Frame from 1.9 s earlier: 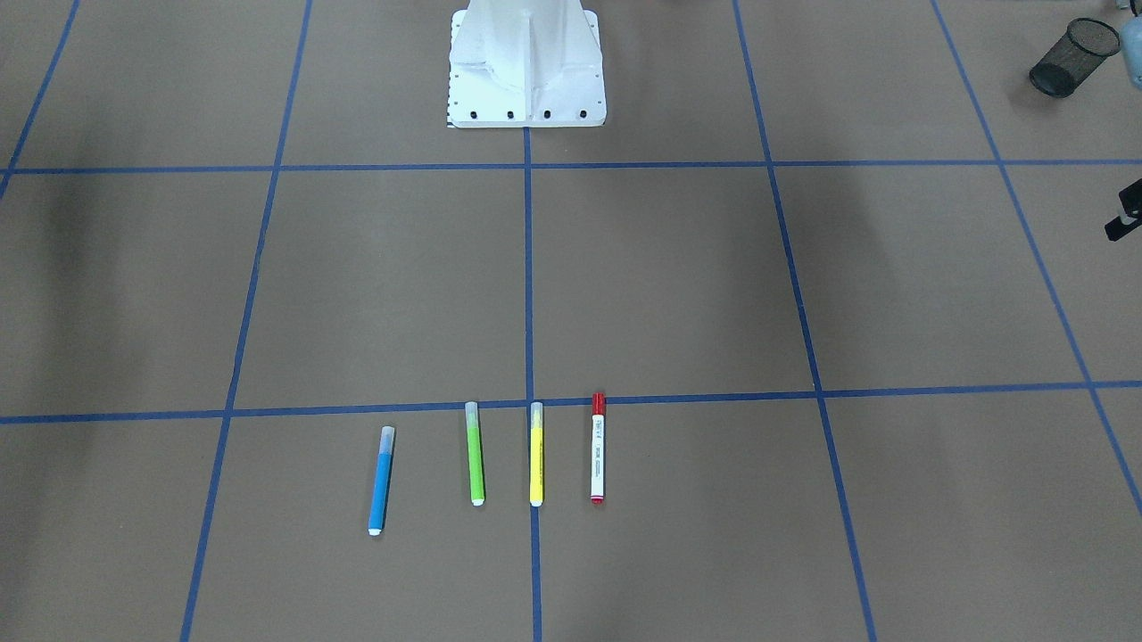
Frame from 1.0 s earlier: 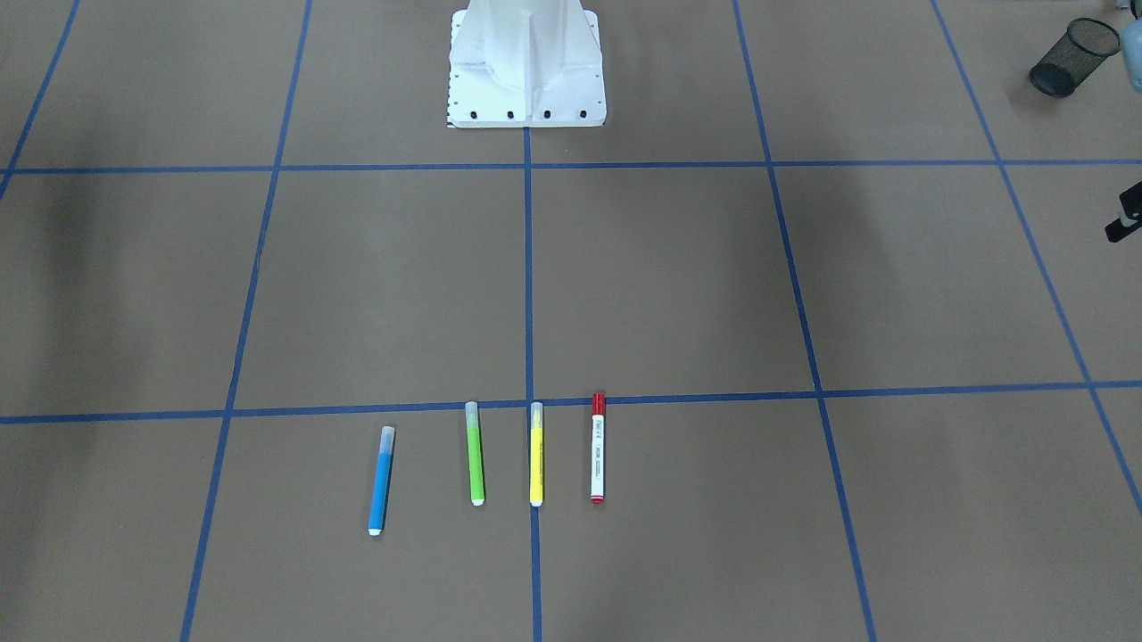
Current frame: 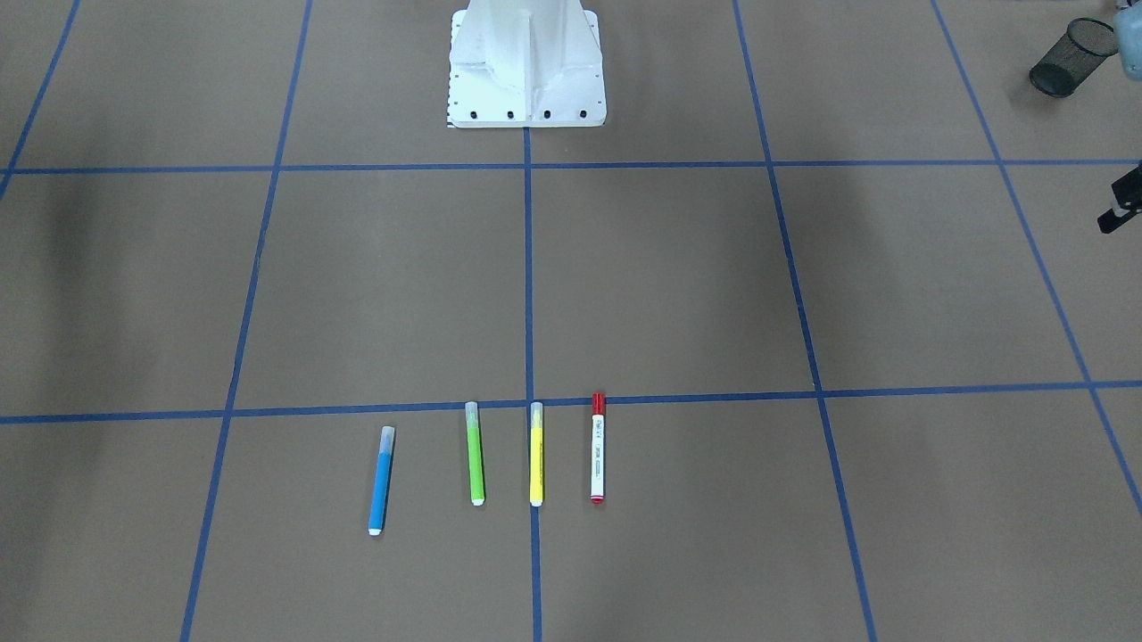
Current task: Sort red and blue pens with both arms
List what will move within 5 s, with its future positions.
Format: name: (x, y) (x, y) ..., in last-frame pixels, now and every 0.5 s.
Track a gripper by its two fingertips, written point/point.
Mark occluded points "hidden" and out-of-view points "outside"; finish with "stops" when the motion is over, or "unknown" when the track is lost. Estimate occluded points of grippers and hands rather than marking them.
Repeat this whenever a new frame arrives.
robot's left gripper: outside/(1102, 232) outside/(1092, 234) (1132, 254)/(1064, 239) (1062, 275)/(995, 256) (942, 328)/(873, 309) (794, 401)/(723, 384) (683, 460)/(616, 444) (645, 486)/(585, 473) (626, 487)/(582, 478) (616, 481)/(579, 475) (612, 479)/(577, 473)

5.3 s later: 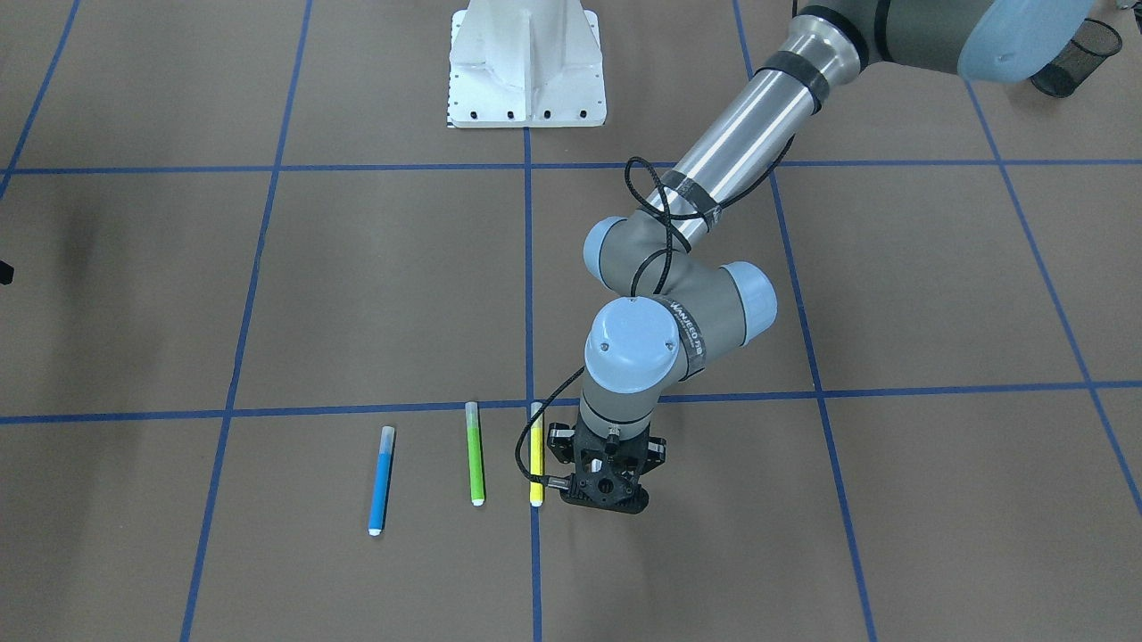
red and white marker pen: hidden hidden hidden (623, 432) (750, 376) (879, 320) (988, 248) (1077, 162) (1138, 92) (1136, 54) (1135, 33)
robot's left gripper: (611, 479)/(578, 473) (602, 477)/(586, 474) (590, 478)/(578, 476) (619, 462)/(606, 460) (693, 448)/(681, 447) (841, 403)/(828, 401) (1028, 277)/(1017, 276) outside outside outside outside
robot's right gripper: outside outside outside (1, 291)/outside (2, 296)/outside (2, 298)/outside (3, 298)/outside (2, 299)/outside (5, 304)/outside stops

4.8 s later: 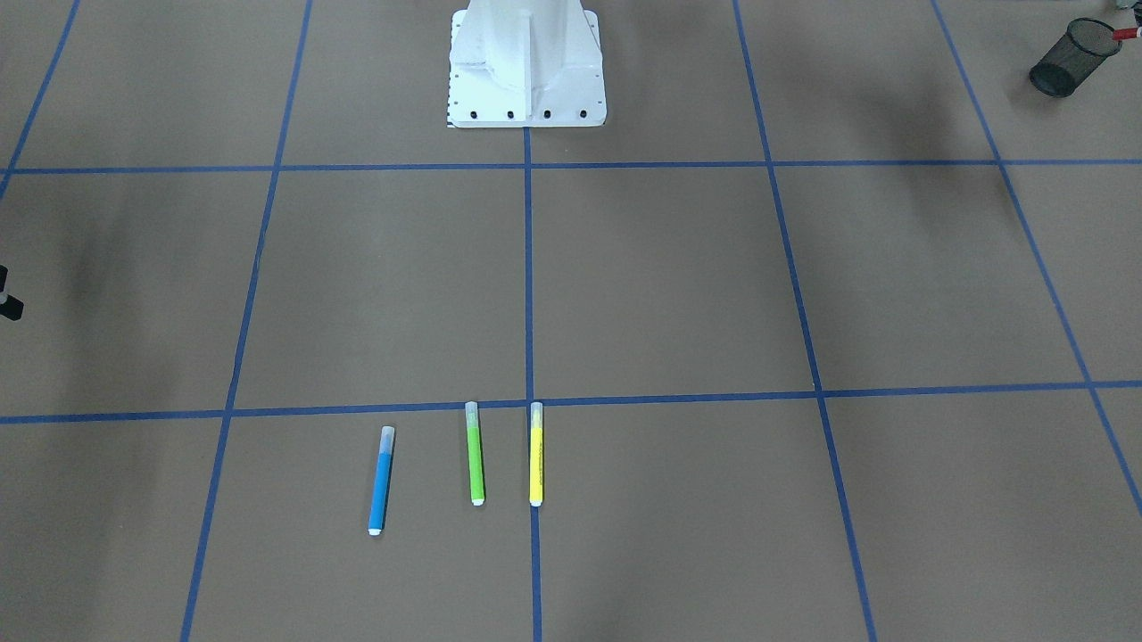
red and white marker pen: (1135, 32) (1135, 35) (1133, 36) (1129, 36) (1125, 35) (1118, 34) (1112, 33) (1104, 42) (1100, 48) stops
robot's left gripper: outside outside outside outside outside outside (1138, 39)/(1134, 42) (1134, 39)/(1130, 41) (1139, 32)/(1126, 43) outside outside
robot's right gripper: (6, 308)/outside (6, 308)/outside (6, 308)/outside (7, 307)/outside (11, 310)/outside (15, 310)/outside (20, 311)/outside (23, 312)/outside (25, 312)/outside (35, 316)/outside (114, 349)/(37, 357)

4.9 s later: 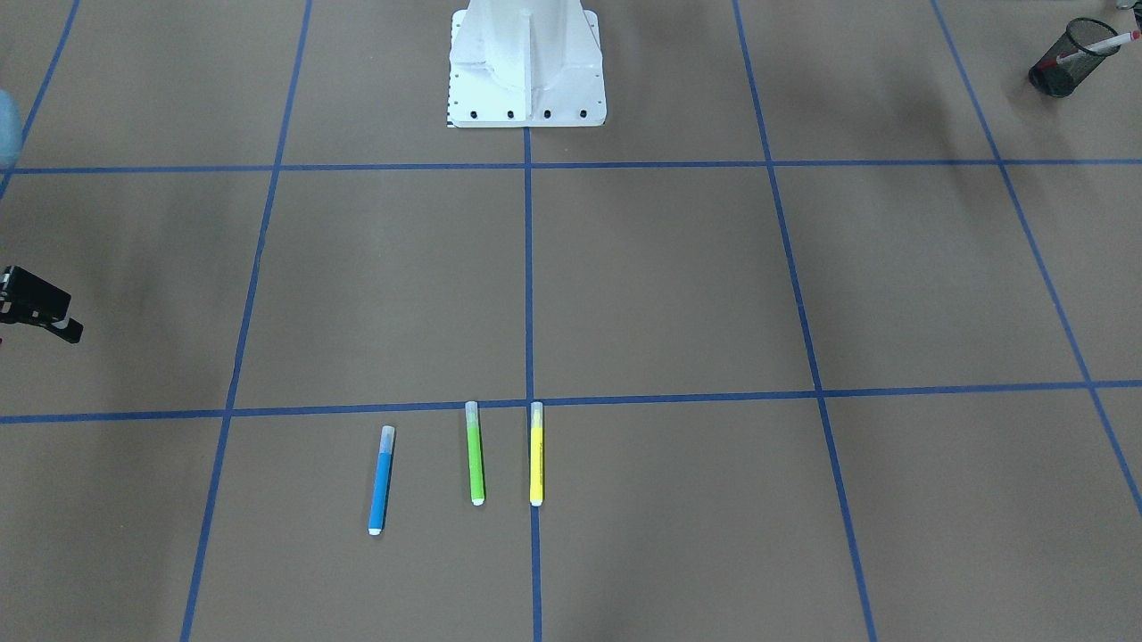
blue pen: (380, 480) (380, 480) (380, 480) (380, 480) (380, 480) (374, 478) (275, 446) (176, 414) (109, 392) hidden hidden
robot's right gripper: (100, 343)/(22, 352) (226, 410)/(149, 410) (319, 474)/(242, 468) (388, 489)/(318, 485) (400, 488)/(341, 484) (386, 486)/(365, 485) (377, 495)/(364, 494) (267, 471)/(253, 470) (69, 377)/(55, 374) outside outside

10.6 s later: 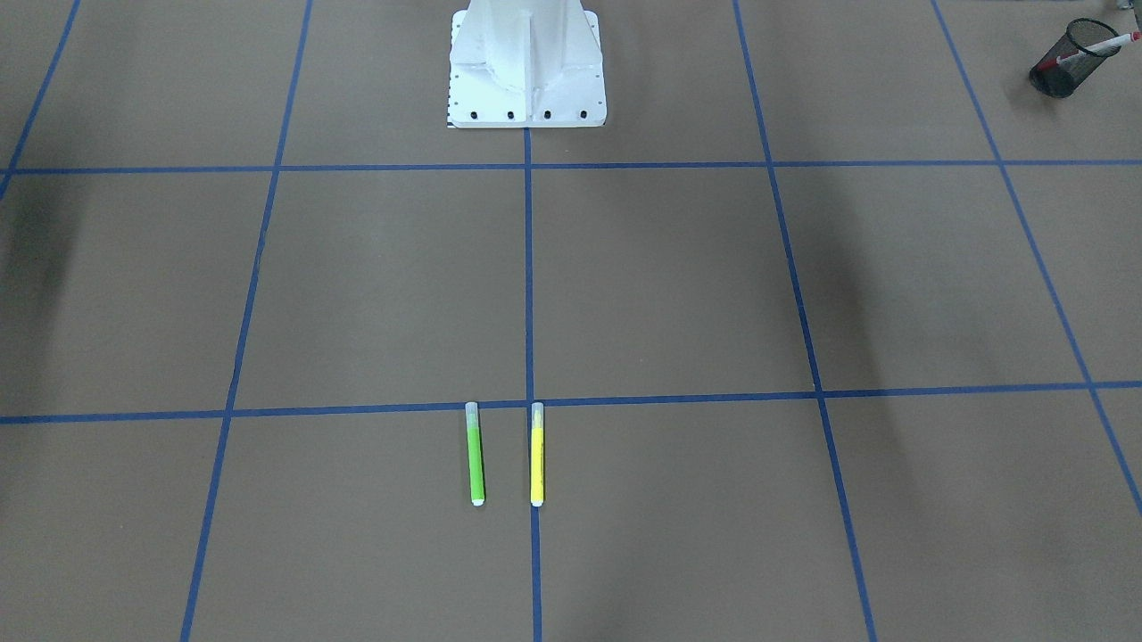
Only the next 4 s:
robot's left gripper: outside outside outside/(1138, 368) outside/(1127, 302) outside/(1128, 275) outside/(1133, 271) outside/(1135, 274) outside outside

